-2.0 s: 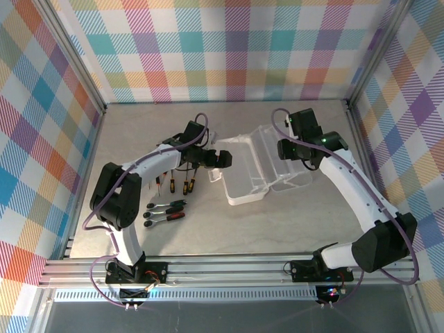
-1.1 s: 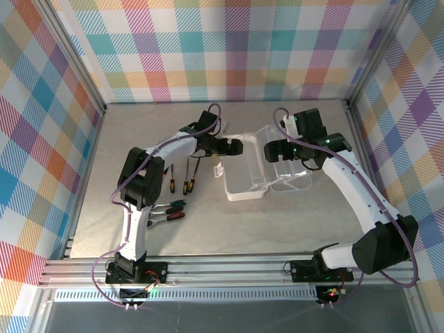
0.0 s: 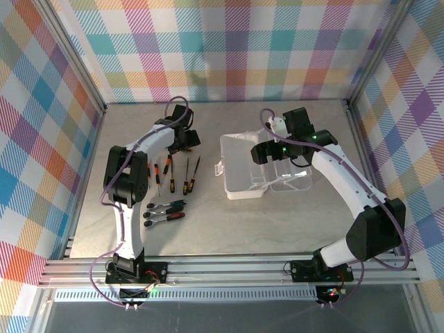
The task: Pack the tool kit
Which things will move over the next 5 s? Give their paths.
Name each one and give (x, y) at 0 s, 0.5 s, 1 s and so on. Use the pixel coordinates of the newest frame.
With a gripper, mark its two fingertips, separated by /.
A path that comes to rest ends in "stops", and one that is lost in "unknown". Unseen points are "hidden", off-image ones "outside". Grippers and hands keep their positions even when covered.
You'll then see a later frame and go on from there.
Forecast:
yellow-handled pliers: (178, 145) (178, 145) (180, 145) (183, 145) (190, 144) (204, 141) (218, 138) (224, 137) (233, 141) (237, 151) (235, 162)
robot's left gripper: (177, 149)/(193, 142) (175, 151)/(189, 146) (177, 151)/(182, 149) (179, 150)/(180, 149) (182, 144)/(183, 144) (198, 139)/(199, 139) (220, 142)/(221, 142) (222, 142)/(223, 142) (205, 138)/(219, 137) (165, 146)/(188, 142) (163, 151)/(186, 147)
robot's right gripper: (254, 155)/(276, 148) (254, 156)/(275, 149) (254, 157)/(275, 150) (254, 157)/(275, 150) (253, 157)/(274, 150) (240, 142)/(254, 139) (226, 146)/(237, 145) (226, 148)/(231, 148) (235, 151)/(236, 151) (245, 160)/(246, 160) (237, 168)/(238, 168)

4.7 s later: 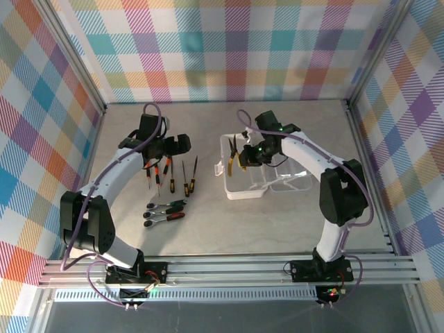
yellow-handled pliers: (235, 156) (235, 166) (240, 170) stops
red-handled ratchet: (164, 219) (164, 219) (164, 219) (164, 219) (164, 219) (164, 219) (164, 219) (164, 219) (164, 219) (166, 221) (178, 217)
robot's left gripper: (163, 149)/(186, 144) (164, 152)/(186, 148) (159, 172)/(181, 164) (135, 210)/(152, 192) (141, 230)/(152, 216) (145, 233)/(156, 221) (146, 226)/(156, 216) (147, 228)/(157, 217) (147, 229)/(157, 219) (148, 229)/(157, 221) (161, 218)/(170, 213)
robot's right gripper: (240, 165)/(241, 165) (231, 167)/(239, 167) (223, 160)/(242, 158) (221, 161)/(239, 157) (220, 165)/(236, 160) (219, 165)/(236, 161) (218, 164)/(234, 160) (218, 163)/(234, 160) (218, 161)/(234, 158) stops

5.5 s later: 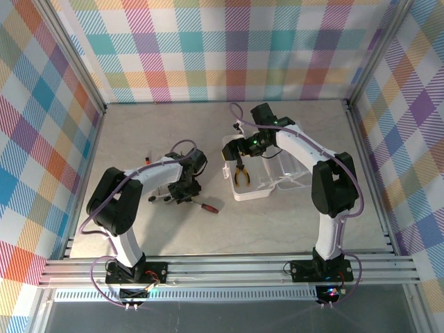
red-handled ratchet: (199, 204) (211, 189) (214, 185) (212, 185) (213, 177) (215, 169) (218, 159) (221, 149) (250, 147) (261, 149) (261, 155)
robot's left gripper: (183, 201)/(191, 198) (201, 178)/(211, 175) (201, 178)/(209, 176) (202, 178)/(207, 177) (204, 169)/(208, 168) (208, 154)/(212, 153) (213, 133)/(217, 132) (215, 134)/(219, 132) (186, 135)/(208, 127) (167, 156)/(191, 149) (167, 156)/(190, 150)
robot's right gripper: (225, 157)/(241, 154) (226, 157)/(243, 154) (228, 158)/(245, 155) (230, 157)/(247, 154) (232, 160)/(249, 155) (229, 164)/(247, 159) (220, 163)/(234, 157) (217, 156)/(221, 155) (238, 150)/(240, 149) (262, 155)/(265, 155) (259, 163)/(263, 162)

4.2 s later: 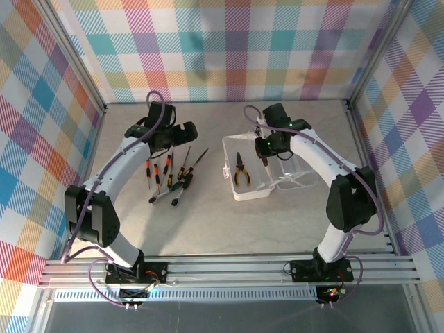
red-handled ratchet: (262, 146) (261, 152) (260, 157) (261, 161) stops
thin file with black and yellow handle: (184, 164) (184, 164) (184, 164) (184, 164) (184, 164) (184, 164) (183, 160) (189, 150) (207, 138) (225, 127) (252, 135)
robot's left gripper: (170, 141)/(192, 134) (167, 155)/(191, 149) (167, 157)/(190, 152) (168, 164)/(188, 161) (176, 161)/(186, 160) (183, 162)/(187, 162) (184, 161)/(184, 161) (191, 136)/(191, 136) (224, 130)/(224, 130) (227, 132)/(227, 132) (176, 133)/(196, 127)
robot's right gripper: (259, 152)/(261, 151) (261, 159)/(263, 159) (256, 162)/(264, 161) (248, 160)/(268, 156) (246, 159)/(267, 153) (246, 159)/(267, 153) (246, 159)/(267, 153) (236, 157)/(256, 151) (215, 156)/(227, 150) (224, 150)/(226, 150) (272, 143)/(275, 142)

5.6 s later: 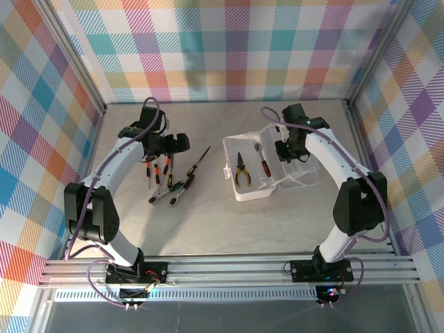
orange and black precision screwdriver: (148, 172) (148, 172) (148, 172) (148, 172) (148, 172) (150, 162) (173, 143) (221, 135) (236, 135) (245, 134) (267, 139)
robot's left gripper: (162, 152)/(184, 146) (160, 152)/(183, 146) (152, 159)/(171, 156) (140, 165)/(150, 162) (144, 170)/(148, 168) (144, 167)/(144, 166) (182, 135)/(182, 134) (229, 132)/(230, 132) (238, 133)/(238, 133) (233, 136)/(239, 132) (168, 141)/(191, 136)
robot's right gripper: (283, 156)/(286, 156) (282, 157)/(293, 155) (273, 152)/(297, 147) (268, 155)/(292, 150) (267, 156)/(290, 151) (264, 156)/(287, 151) (246, 152)/(264, 147) (228, 149)/(240, 145) (229, 146)/(236, 144) (237, 144)/(238, 144) (292, 148)/(293, 148)

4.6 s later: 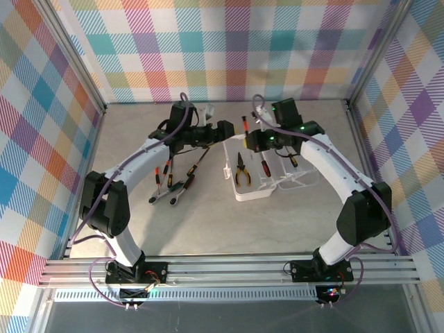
orange and black precision screwdriver: (247, 133) (273, 141) (298, 148) hidden hidden hidden hidden hidden hidden hidden hidden
robot's left gripper: (222, 138)/(235, 132) (166, 145)/(189, 141) (164, 149)/(188, 144) (161, 153)/(185, 150) (160, 179)/(183, 175) (154, 196)/(176, 189) (164, 189)/(184, 187) (170, 196)/(184, 197) (173, 200)/(181, 201) (179, 200)/(180, 200) (183, 189)/(184, 189)
robot's right gripper: (246, 143)/(247, 143) (297, 150)/(298, 150) (304, 154)/(309, 153) (298, 152)/(315, 148) (285, 148)/(310, 143) (280, 150)/(305, 146) stops

